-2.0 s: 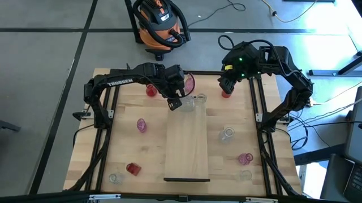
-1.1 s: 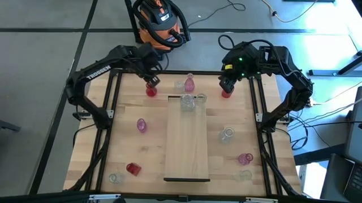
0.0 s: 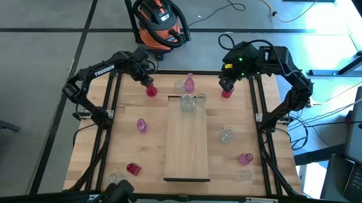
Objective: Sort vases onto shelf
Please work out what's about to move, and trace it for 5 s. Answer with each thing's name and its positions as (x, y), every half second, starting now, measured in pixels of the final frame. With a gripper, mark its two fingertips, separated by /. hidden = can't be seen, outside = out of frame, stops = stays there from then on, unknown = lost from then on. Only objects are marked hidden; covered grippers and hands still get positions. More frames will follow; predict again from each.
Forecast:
round red vase: (151, 90) (151, 90) (152, 88) (153, 86) (155, 84) (159, 81) (168, 87) (177, 93) (186, 99) (186, 99) (187, 103)
robot's left gripper: (144, 82)/(148, 84) (146, 82)/(150, 84) (150, 87)/(150, 87) (150, 85)/(150, 86) (149, 85)/(149, 85) (153, 79)/(153, 79) (171, 90)/(171, 90) (176, 89)/(177, 89) (181, 96)/(181, 96) (181, 96)/(181, 96) (182, 93)/(183, 94)
robot's right gripper: (220, 77)/(222, 73) (220, 77)/(222, 73) (220, 76)/(222, 73) (211, 78)/(212, 74) (191, 84)/(191, 72) (183, 97)/(181, 85) (182, 98)/(180, 86) (183, 101)/(182, 89) (182, 107)/(180, 95) (183, 104)/(181, 96) (184, 104)/(183, 98)

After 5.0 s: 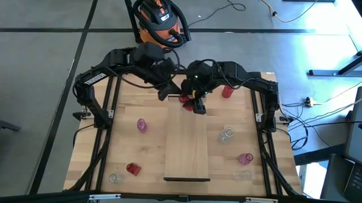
round red vase: (187, 103) (189, 103) (198, 99) (206, 94) (211, 103) (207, 115) (200, 120) (196, 120) (195, 121) (190, 123) (188, 122)
robot's left gripper: (182, 93)/(183, 94) (185, 91)/(185, 93) (179, 80)/(179, 81) (169, 71)/(169, 73) (165, 76)/(165, 76) (169, 94)/(169, 94) (168, 95)/(168, 95) stops
robot's right gripper: (184, 104)/(183, 98) (185, 104)/(184, 99) (183, 103)/(183, 99) (198, 91)/(198, 87) (208, 97)/(208, 93) (206, 111)/(206, 107) (196, 118)/(198, 114) (193, 118)/(194, 114) (190, 120)/(193, 114) (184, 123)/(186, 117) (183, 120)/(186, 114)

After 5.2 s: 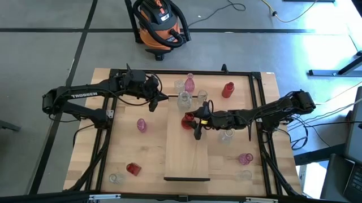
robot's left gripper: (168, 98)/(168, 98) (168, 98)/(168, 98) (170, 102)/(170, 102) (177, 102)/(177, 102) (178, 102)/(178, 102) (167, 91)/(167, 91) (167, 89)/(167, 89) stops
robot's right gripper: (183, 121)/(186, 114) (182, 120)/(185, 112) (181, 119)/(184, 110) (181, 117)/(185, 108) (190, 104)/(196, 95) (232, 82)/(241, 82) (238, 81)/(245, 84) (231, 78)/(239, 78) (227, 83)/(235, 84) (229, 85)/(232, 85) (226, 88)/(229, 88)

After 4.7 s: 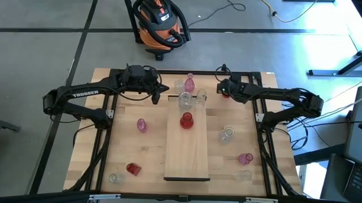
red bottle-shaped vase: (227, 90) hidden (222, 114) (215, 119) (208, 122) (205, 120) (201, 119) stops
robot's right gripper: (228, 86)/(231, 86) (228, 88)/(231, 87) (225, 98)/(227, 96) (213, 119)/(214, 117) (205, 116)/(206, 113) (201, 116)/(202, 113) (199, 117)/(202, 111) (197, 117)/(200, 110) (198, 110)/(202, 104) (214, 115)/(218, 109) (241, 136)/(246, 132)

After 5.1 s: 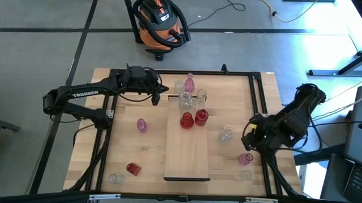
round purple vase: (245, 159) (245, 159) (245, 159) (246, 155) (235, 141) (210, 150) (201, 165) stops
robot's right gripper: (244, 139)/(250, 136) (250, 158)/(257, 156) (249, 158)/(254, 157) (250, 159)/(251, 159) (241, 140)/(241, 140) (215, 148)/(215, 148) (206, 161)/(206, 161) (204, 161)/(205, 161) (201, 163)/(203, 159) stops

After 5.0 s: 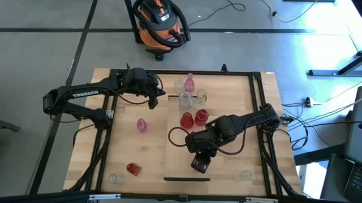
small clear glass vase: (244, 176) (244, 176) (244, 176) hidden hidden hidden hidden hidden (210, 137) stops
robot's right gripper: (200, 163)/(203, 159) (205, 149)/(209, 146) (237, 163)/(242, 162) (249, 173)/(254, 172) (247, 175)/(251, 174) (246, 174)/(246, 174) (233, 139)/(233, 139) (219, 134)/(219, 134) (211, 136)/(211, 136) (210, 136)/(211, 136) (204, 136)/(208, 134)

